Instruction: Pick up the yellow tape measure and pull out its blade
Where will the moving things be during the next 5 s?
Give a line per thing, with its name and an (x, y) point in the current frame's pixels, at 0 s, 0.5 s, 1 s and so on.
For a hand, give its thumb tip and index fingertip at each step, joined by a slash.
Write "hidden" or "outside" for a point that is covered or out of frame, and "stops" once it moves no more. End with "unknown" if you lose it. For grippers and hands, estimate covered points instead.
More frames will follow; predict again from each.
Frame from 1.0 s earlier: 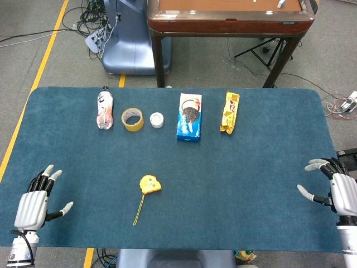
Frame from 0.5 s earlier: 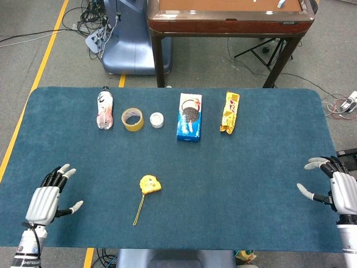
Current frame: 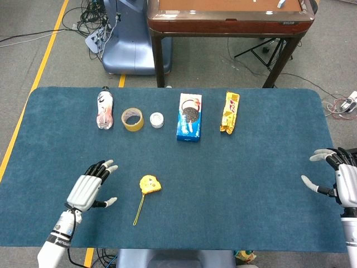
yellow tape measure: (150, 184) (150, 184) (149, 184) (149, 182) (149, 180) (150, 174) (150, 165) (150, 162) (148, 161) (148, 161) (146, 160)
left robot hand: (117, 198)/(117, 166) (143, 199)/(147, 169) (150, 196)/(152, 168) (148, 191)/(148, 166) (149, 191)/(149, 169) (151, 185)/(149, 164) (152, 176)/(149, 154) (153, 173)/(149, 151) (151, 172)/(148, 150) (151, 171)/(147, 150) (149, 170)/(144, 149)
right robot hand: (302, 176)/(310, 160) (305, 174)/(313, 158) (307, 174)/(316, 159) (309, 175)/(318, 160) (308, 175)/(317, 159) (282, 172)/(288, 152) (221, 167)/(219, 137) (177, 168)/(171, 135) (157, 168)/(150, 135) (154, 166)/(147, 133) (155, 161)/(149, 131)

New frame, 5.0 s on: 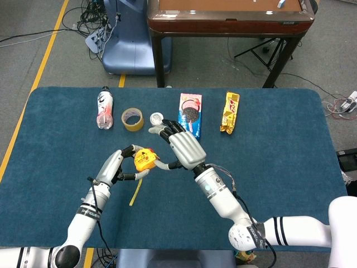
yellow tape measure: (146, 160) (145, 159) (145, 158) (143, 158) (142, 156) (141, 154) (139, 153) (136, 152) (130, 152) (122, 156) (117, 159)
left robot hand: (149, 170)/(144, 149) (149, 169)/(144, 147) (148, 169)/(143, 147) (146, 168)/(142, 147) (144, 166)/(139, 145) (142, 164)/(138, 143) (141, 163)/(137, 142) (138, 162)/(133, 142) (129, 162)/(125, 144) (121, 165)/(117, 148) (115, 168)/(112, 151)
right robot hand: (155, 161)/(149, 131) (154, 161)/(148, 132) (154, 161)/(147, 134) (157, 161)/(151, 132) (161, 157)/(156, 130) (162, 153)/(162, 143) (163, 149)/(162, 147) (170, 144)/(167, 146) (187, 142)/(183, 145) (219, 138)/(214, 141) (246, 136)/(241, 139)

